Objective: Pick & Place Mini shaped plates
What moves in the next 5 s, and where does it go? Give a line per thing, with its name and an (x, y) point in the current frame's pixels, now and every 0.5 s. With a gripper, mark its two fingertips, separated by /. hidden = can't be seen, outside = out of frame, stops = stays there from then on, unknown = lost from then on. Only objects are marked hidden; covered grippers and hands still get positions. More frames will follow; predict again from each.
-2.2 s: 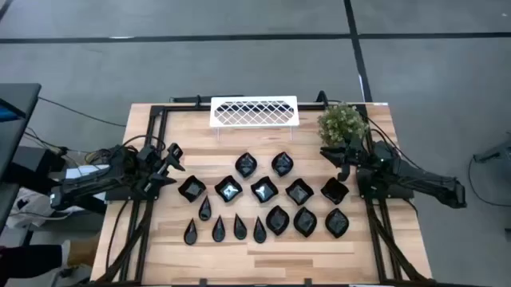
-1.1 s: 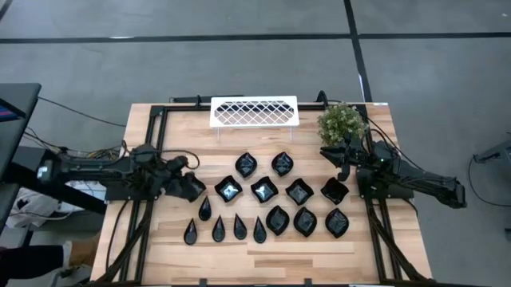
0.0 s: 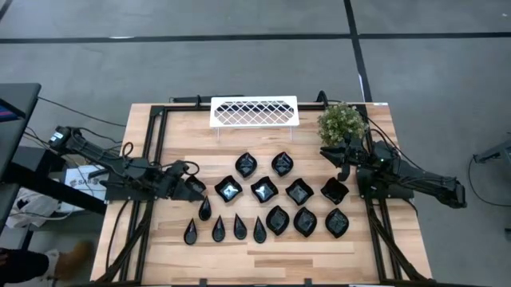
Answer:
robot's left gripper: (205, 199)/(201, 199) (207, 197)/(204, 196) (193, 233)/(198, 233) (183, 234)/(191, 234) (182, 226)/(191, 226) (180, 230)/(190, 232) (182, 225)/(191, 226) (184, 223)/(193, 224) (182, 224)/(191, 226) stops

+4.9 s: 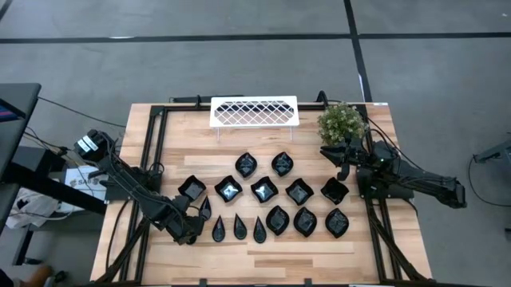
black teardrop plate: (190, 233) (190, 233) (190, 233) (191, 233) (191, 232) (193, 230) (207, 208) (224, 164) (219, 127) (225, 106) (227, 104)
robot's left gripper: (185, 226)/(189, 227) (185, 226)/(189, 227) (185, 226)/(189, 227) (186, 226)/(188, 227) (188, 227)/(188, 227) (188, 228)/(188, 228) (206, 204)/(206, 204) (221, 159)/(221, 159) (215, 120)/(215, 120) (224, 99)/(224, 99) (222, 102)/(222, 102)

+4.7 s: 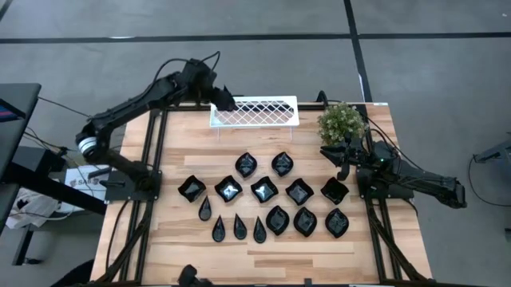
black teardrop plate: (228, 99) (226, 108) (223, 109) (221, 109) stops
robot's left gripper: (224, 95)/(224, 95) (223, 106)/(223, 106) (219, 108)/(219, 108) (216, 107)/(216, 107) (217, 109)/(217, 109) (216, 110)/(216, 110) (216, 109)/(217, 109) (216, 107)/(218, 108) (213, 104)/(216, 105) (206, 118)/(209, 119) (205, 161)/(208, 161)

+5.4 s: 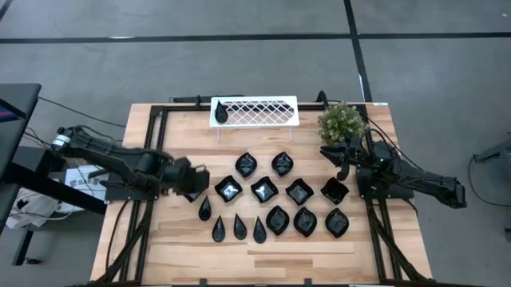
robot's left gripper: (198, 192)/(201, 191) (200, 208)/(203, 208) (200, 211)/(204, 211) (201, 209)/(204, 210) (197, 209)/(205, 210) (200, 202)/(208, 203) (200, 203)/(208, 204) (199, 206)/(206, 207) (201, 206)/(205, 207) stops

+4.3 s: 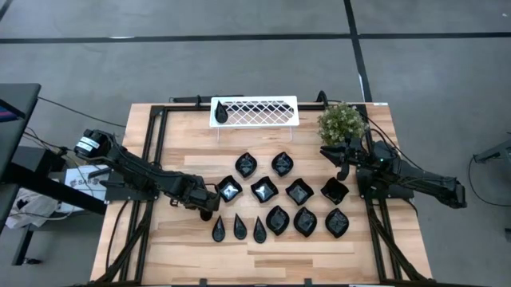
black teardrop plate: (206, 210) (207, 210) (208, 210) (208, 210) (209, 209) (216, 207) (224, 203) (230, 193) (228, 159) (227, 124) (224, 114)
robot's left gripper: (202, 206)/(204, 207) (203, 207)/(203, 207) (202, 209)/(202, 209) (201, 210)/(202, 210) (203, 210)/(203, 210) (213, 206)/(213, 206) (225, 204)/(225, 204) (228, 194)/(228, 194) (232, 159)/(232, 159) (224, 124)/(224, 124) (218, 107)/(218, 107)

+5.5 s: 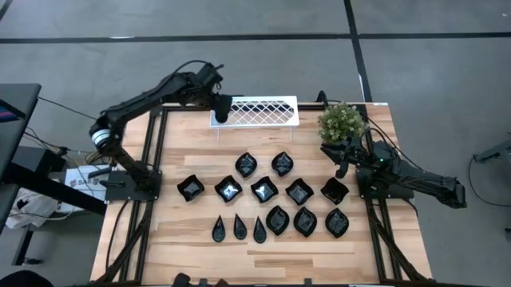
robot's left gripper: (215, 105)/(215, 105) (216, 107)/(216, 107) (215, 108)/(215, 108) (215, 108)/(215, 108) (214, 108)/(216, 108) (214, 108)/(216, 109) (221, 114)/(222, 114) (221, 114)/(223, 114) (226, 125)/(228, 125) (227, 155)/(230, 156) (222, 185)/(227, 185)

